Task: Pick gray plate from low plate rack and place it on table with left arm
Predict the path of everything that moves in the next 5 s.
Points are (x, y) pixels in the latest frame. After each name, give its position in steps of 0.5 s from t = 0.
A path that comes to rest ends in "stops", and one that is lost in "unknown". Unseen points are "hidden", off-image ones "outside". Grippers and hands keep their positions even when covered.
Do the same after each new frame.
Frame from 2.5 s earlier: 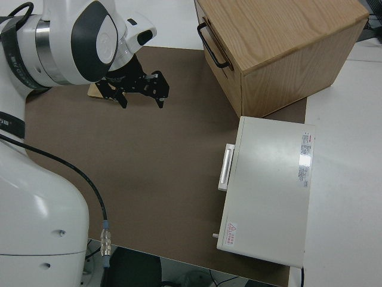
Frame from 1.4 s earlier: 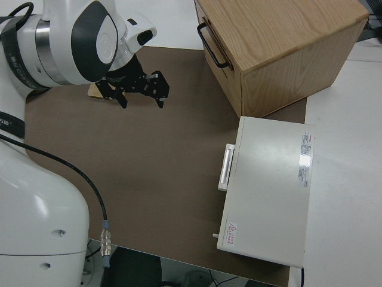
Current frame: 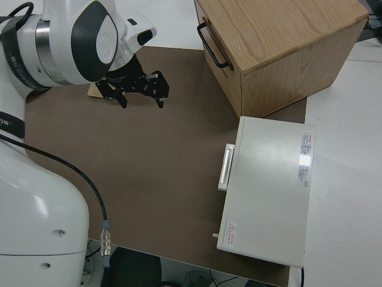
gray plate: hidden hidden hidden (11, 139) (17, 142) (19, 144) (21, 146) stops

